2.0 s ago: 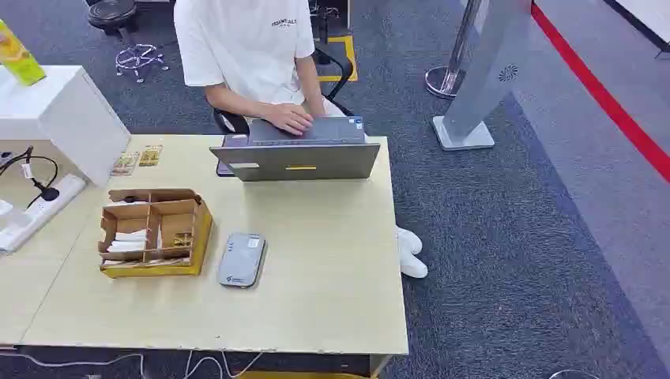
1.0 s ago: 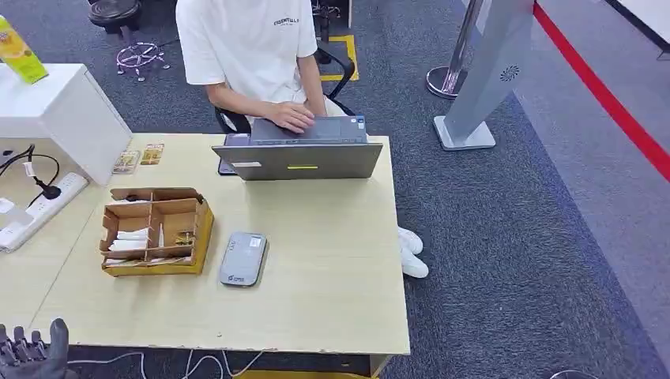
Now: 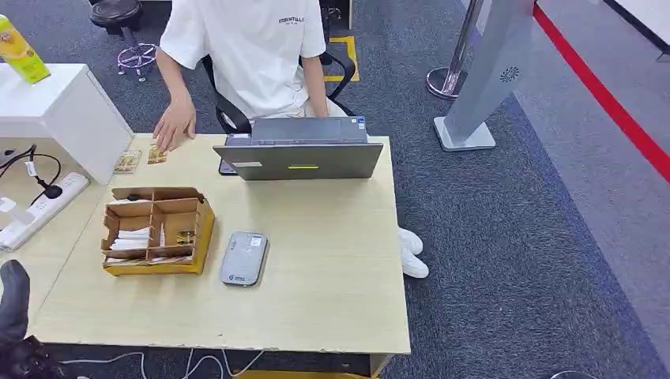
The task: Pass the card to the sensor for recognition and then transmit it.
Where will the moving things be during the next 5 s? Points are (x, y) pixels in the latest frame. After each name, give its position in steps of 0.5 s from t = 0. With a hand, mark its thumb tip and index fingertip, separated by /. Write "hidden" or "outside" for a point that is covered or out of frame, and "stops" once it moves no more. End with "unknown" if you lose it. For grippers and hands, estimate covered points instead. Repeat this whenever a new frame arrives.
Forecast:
yellow printed card: (158, 153) (158, 149) (159, 145) (159, 130) (158, 105) (165, 102) (204, 149) (237, 193) (243, 226) (246, 239) (251, 189)
left robot hand: (13, 263)/(0, 262) (60, 219)/(36, 203) (108, 176)/(71, 144) (157, 131)/(127, 97) (170, 105)/(160, 84) (179, 98)/(171, 81) (214, 144)/(205, 131) (245, 187)/(236, 177) (258, 223)/(255, 210) (264, 237)/(263, 224) (271, 189)/(267, 176)
human hand on the left: (193, 136)/(171, 150) (184, 137)/(166, 148) (175, 138)/(161, 146) (164, 129)/(153, 136) (165, 109)/(153, 117) (175, 102)/(165, 110) (198, 119)/(198, 128) (216, 133)/(224, 141) stops

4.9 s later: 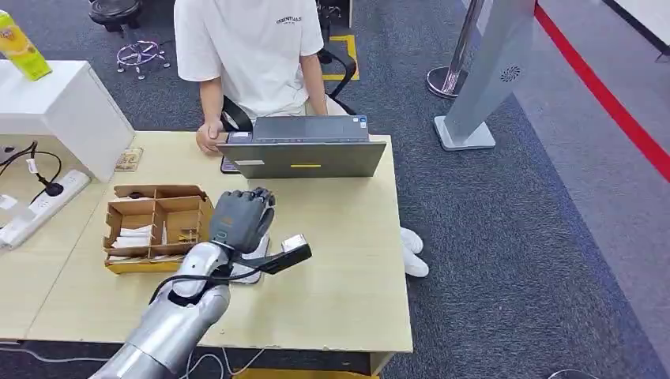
yellow printed card: (253, 207) (234, 68) (235, 16) (241, 23) (243, 30) hidden (165, 156) stops
left robot hand: (272, 207)/(268, 195) (262, 70)/(258, 55) (261, 21)/(256, 3) (262, 27)/(261, 3) (265, 51)/(263, 6) (267, 94)/(257, 14) (217, 207)/(206, 152) (193, 248)/(195, 199) (194, 253)/(203, 203) (195, 284)/(207, 235) (196, 277)/(207, 227)
human hand on the left: (215, 134)/(223, 141) outside (283, 44)/(255, 29) (287, 40)/(256, 32) (261, 62)/(237, 64) (200, 115)/(194, 126) (173, 149)/(161, 157) (199, 134)/(206, 148) (213, 132)/(220, 141) (218, 131)/(225, 138) (218, 130)/(226, 138)

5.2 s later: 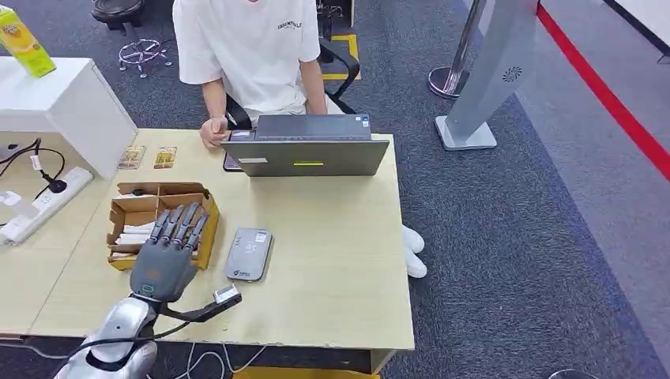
yellow divided cardboard box: (159, 230) (163, 224) (163, 224) (163, 224) (163, 224) (163, 224) (163, 221) (162, 219) (164, 217) stops
thin pale card: (126, 261) (132, 254) (132, 254) (132, 254) hidden hidden hidden hidden hidden (150, 62) hidden
left robot hand: (196, 266)/(206, 215) (209, 261)/(218, 208) (201, 270)/(203, 218) (189, 270)/(186, 216) (181, 252)/(177, 197) (181, 249)/(178, 197) (181, 246)/(176, 210) (181, 244)/(175, 223) (174, 183)/(166, 170) (163, 83)/(152, 74) (198, 25)/(189, 11)
human hand on the left: (218, 130)/(226, 137) (218, 130)/(226, 137) (218, 130)/(226, 137) (219, 131)/(226, 138) (218, 130)/(226, 137) (218, 130)/(226, 137) (217, 129)/(225, 137) (216, 129)/(223, 137) (217, 128)/(216, 138) (218, 128)/(203, 138) (244, 41)/(216, 48)

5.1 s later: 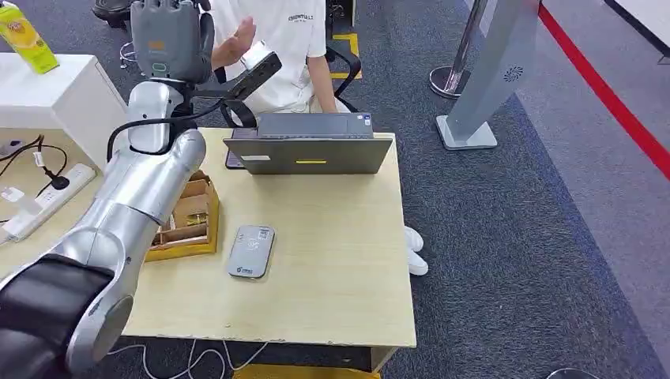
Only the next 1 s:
left robot hand: (207, 16)/(199, 0) (210, 45)/(192, 0) (158, 59)/(134, 0)
human hand on the left: (250, 20)/(220, 25) (230, 27)/(207, 37) (203, 100)/(194, 112)

